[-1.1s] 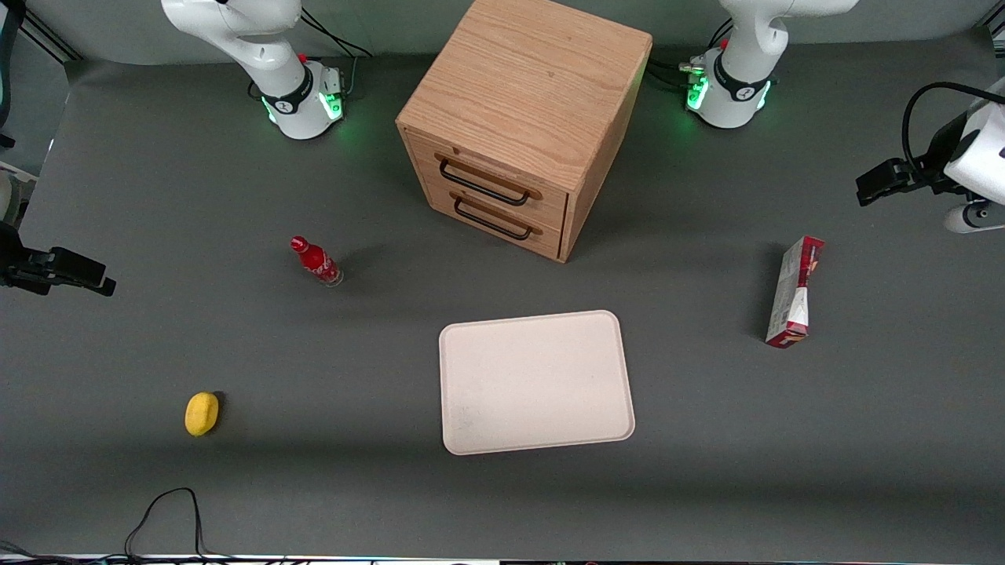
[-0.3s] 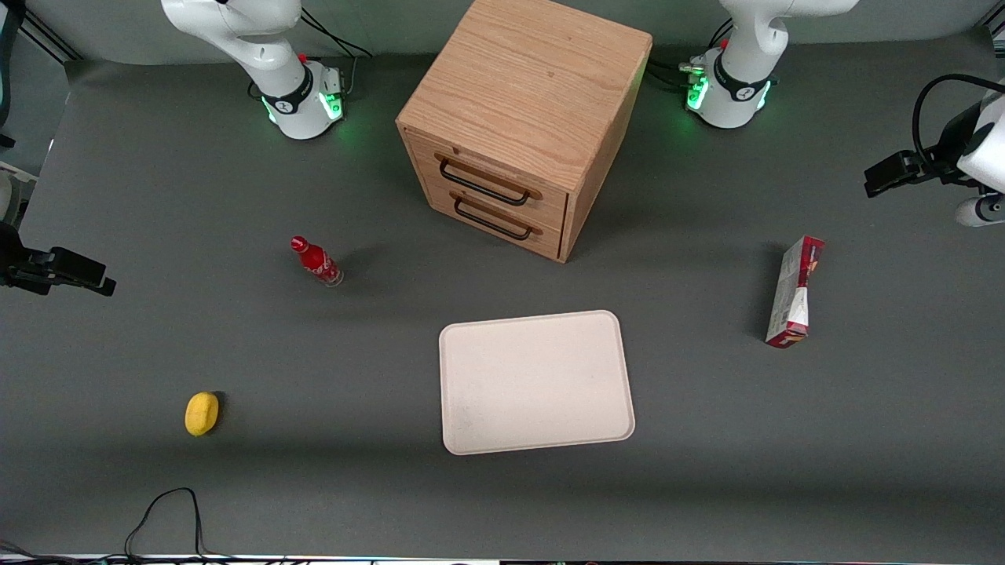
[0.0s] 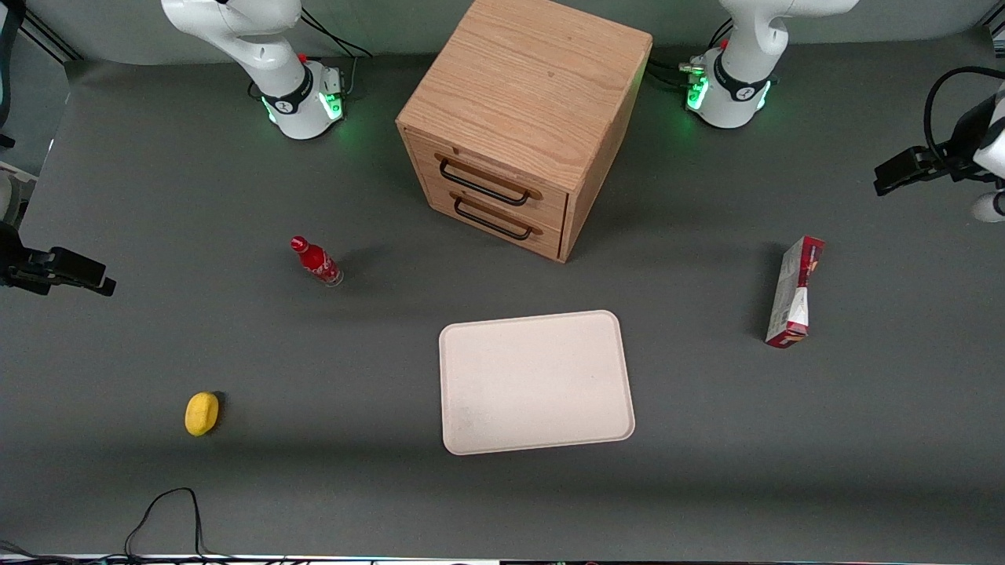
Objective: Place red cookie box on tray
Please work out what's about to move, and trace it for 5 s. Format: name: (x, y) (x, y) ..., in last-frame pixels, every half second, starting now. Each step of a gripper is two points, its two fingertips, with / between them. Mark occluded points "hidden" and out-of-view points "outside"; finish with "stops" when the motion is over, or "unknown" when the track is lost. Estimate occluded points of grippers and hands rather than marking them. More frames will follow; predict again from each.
red cookie box: (795, 292) (795, 292) (795, 292) (795, 292) (795, 292) (795, 292) (795, 292) (796, 292) (806, 286) (857, 241) (929, 174)
gripper: (879, 189)/(949, 176) (954, 172)/outside (955, 165)/outside (901, 193)/(968, 189) (826, 234)/(880, 238) (792, 269)/(838, 281) (781, 285)/(825, 298) (788, 290)/(809, 296) (800, 293)/(802, 293) (862, 242)/(864, 243) (931, 173)/(934, 173)

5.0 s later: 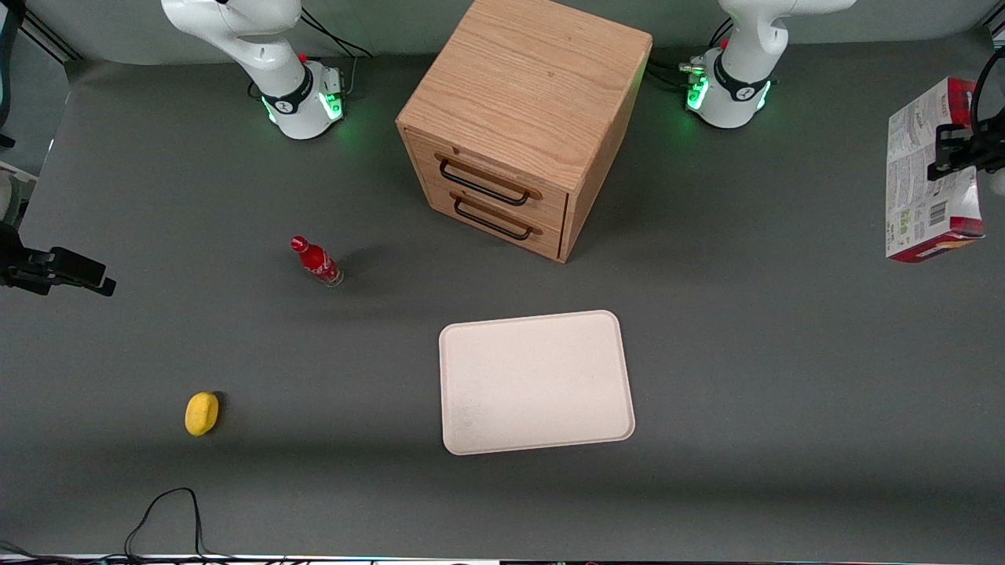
red cookie box: (934, 169) (789, 243) (647, 320) (608, 351) (608, 361) (609, 369) stops
gripper: (930, 175)/(932, 175) (790, 239)/(792, 239) (625, 333)/(627, 332) (605, 354)/(606, 354) (602, 370)/(604, 369) (606, 372)/(609, 372) (597, 377)/(636, 368) (664, 326)/(720, 317) (804, 242)/(866, 236) (883, 224)/(945, 214) (878, 221)/(943, 212)

